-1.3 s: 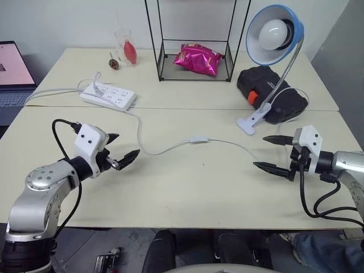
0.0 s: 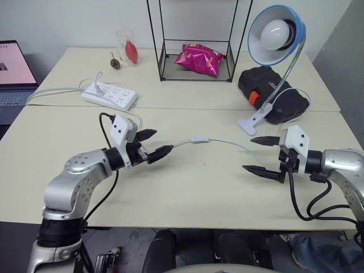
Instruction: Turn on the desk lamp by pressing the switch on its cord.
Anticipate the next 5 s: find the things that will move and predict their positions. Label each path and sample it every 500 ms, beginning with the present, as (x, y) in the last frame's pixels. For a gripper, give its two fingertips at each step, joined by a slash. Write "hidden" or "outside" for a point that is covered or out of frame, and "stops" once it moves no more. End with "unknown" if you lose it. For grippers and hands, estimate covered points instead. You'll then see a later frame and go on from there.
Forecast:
white inline cord switch: (200, 139) (200, 139) (200, 139) (202, 142) (201, 139) (201, 134) (203, 131) (204, 130) (205, 129) (206, 127) (206, 126)
left gripper: (157, 131)/(174, 146) (182, 130)/(196, 138) (191, 136)/(204, 143) (196, 141)/(204, 145) (197, 138)/(201, 143) (196, 131)/(200, 139) (198, 129)/(202, 137) (199, 127)/(204, 135) stops
right gripper: (250, 140)/(242, 166) (244, 141)/(234, 166) (244, 143)/(233, 168) (244, 142)/(233, 167) (243, 141)/(231, 164) (236, 136)/(223, 155) (213, 131)/(212, 141) (203, 126)/(206, 133) (201, 123)/(204, 130) stops

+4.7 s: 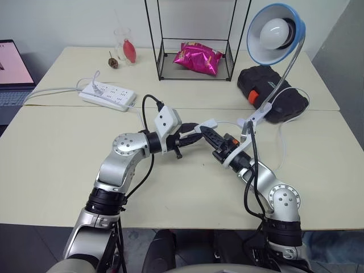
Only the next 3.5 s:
white inline cord switch: (206, 126) (206, 126) (206, 125) (206, 124) (206, 124) (205, 125) (204, 133) (205, 135)
left gripper: (200, 125)/(204, 134) (201, 125)/(205, 134) (201, 124)/(205, 133) (201, 123)/(205, 133) (201, 123)/(205, 132) (200, 124)/(205, 132) (199, 131)/(204, 138) (199, 133)/(206, 143)
right gripper: (200, 126)/(202, 133) (200, 123)/(202, 130) (200, 123)/(203, 130) (201, 123)/(203, 130) (202, 124)/(204, 130) (210, 129)/(208, 137) (232, 143)/(217, 162) (234, 143)/(221, 165)

